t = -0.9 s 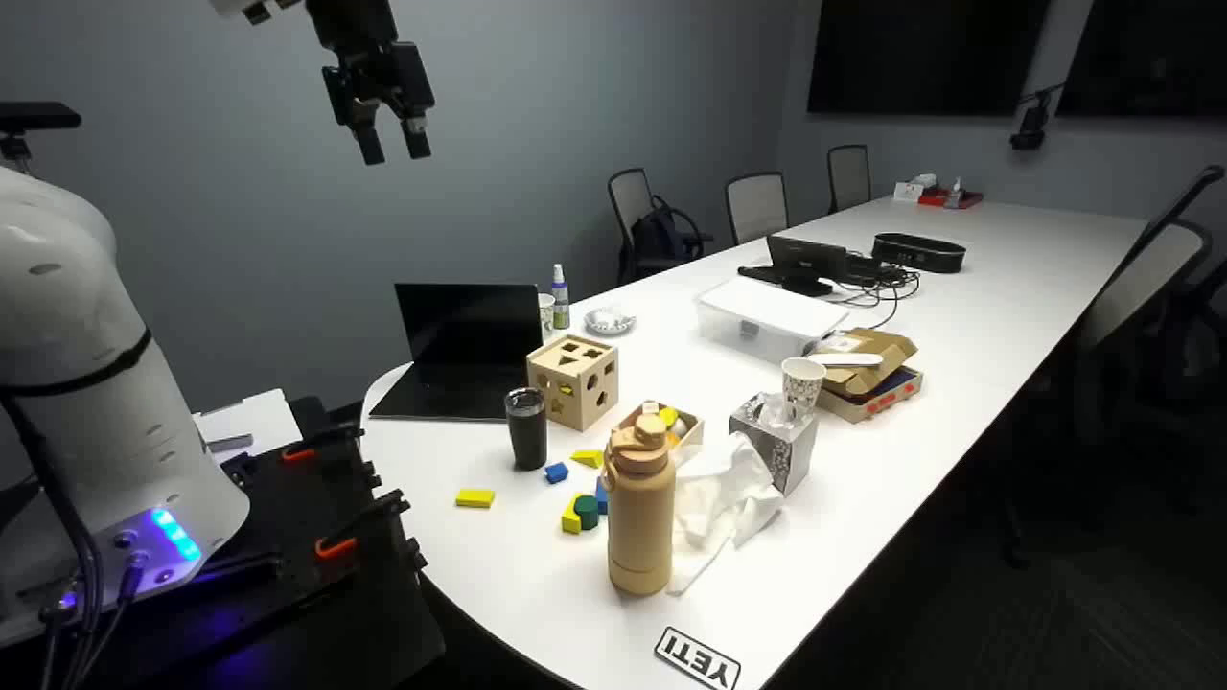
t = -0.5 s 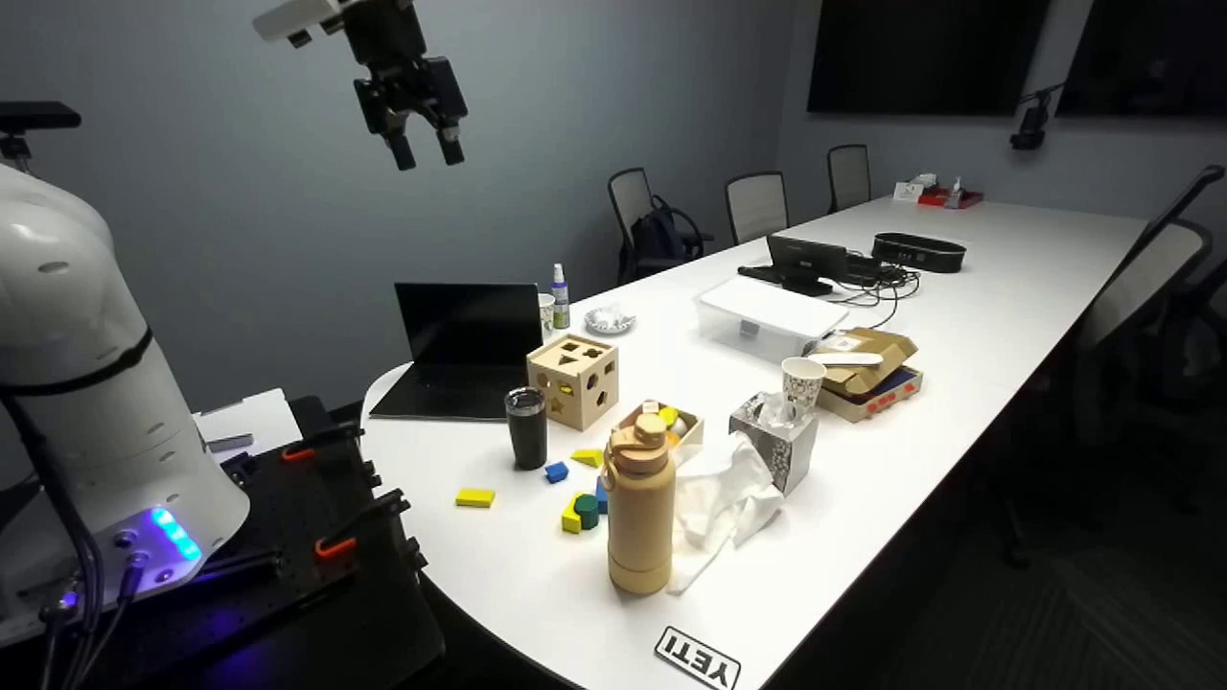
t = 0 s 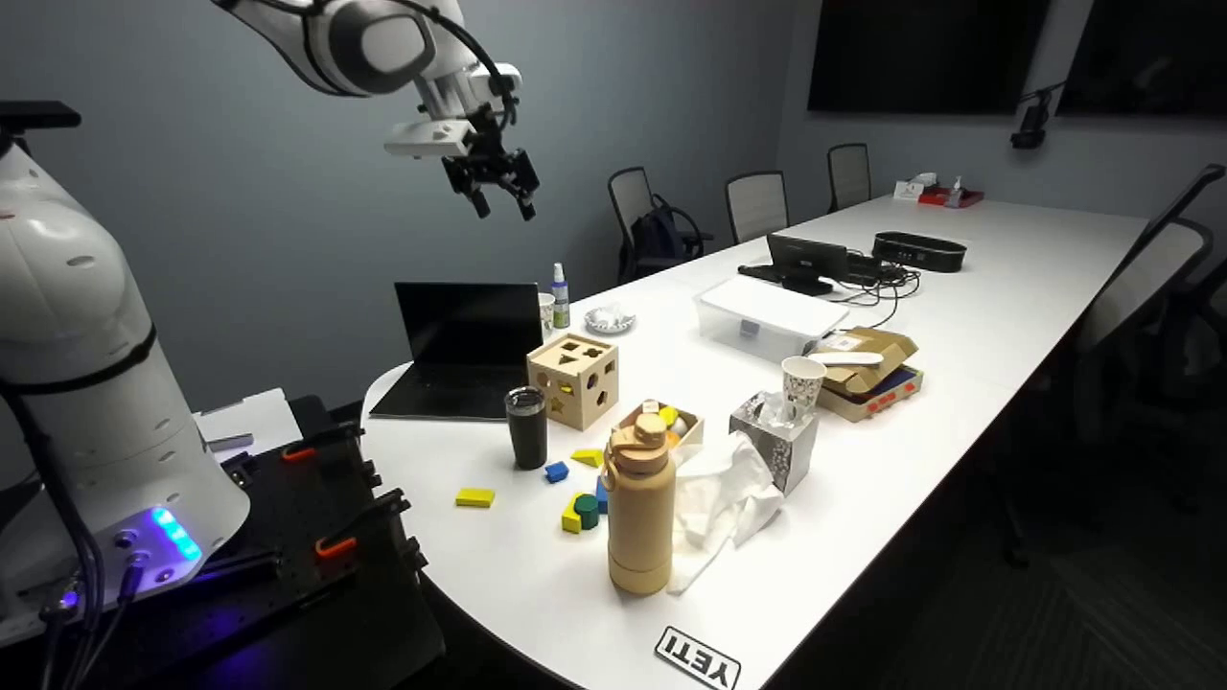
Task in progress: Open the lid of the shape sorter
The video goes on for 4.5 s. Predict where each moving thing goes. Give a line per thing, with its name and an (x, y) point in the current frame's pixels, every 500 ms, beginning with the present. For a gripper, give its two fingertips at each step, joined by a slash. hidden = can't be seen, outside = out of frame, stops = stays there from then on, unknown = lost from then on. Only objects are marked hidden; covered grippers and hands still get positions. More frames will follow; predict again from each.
wooden shape sorter lid: (571, 355) (571, 355) (571, 355) (571, 355) (571, 355) (567, 357) (558, 363) (547, 369) stops
gripper: (529, 216)/(486, 214) (542, 296)/(505, 291) (558, 342)/(523, 334) (582, 344)/(549, 336) (601, 351)/(569, 343) (602, 359)/(570, 351) (593, 372)/(561, 363) (578, 380)/(545, 370) (577, 377)/(544, 368) (580, 355)/(547, 346)

